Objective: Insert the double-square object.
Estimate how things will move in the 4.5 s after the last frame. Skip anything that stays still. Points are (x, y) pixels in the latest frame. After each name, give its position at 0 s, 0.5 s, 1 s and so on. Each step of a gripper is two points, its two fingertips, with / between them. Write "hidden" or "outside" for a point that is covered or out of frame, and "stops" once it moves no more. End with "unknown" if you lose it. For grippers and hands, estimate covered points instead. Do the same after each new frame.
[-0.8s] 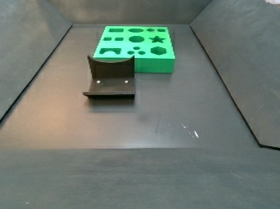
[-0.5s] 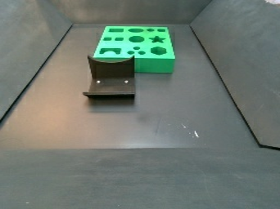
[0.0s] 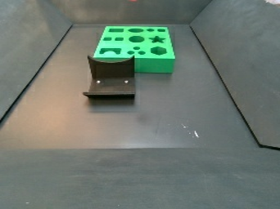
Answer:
red double-square peg: (133, 0) (123, 3) (113, 6) (105, 9) (105, 11) (110, 13) (109, 15) (110, 16) (112, 19) (114, 22)
robot gripper: outside outside outside outside outside outside (107, 3)/(108, 0) (108, 4)/(109, 1) (111, 10)/(112, 7) (113, 16)/(114, 12)

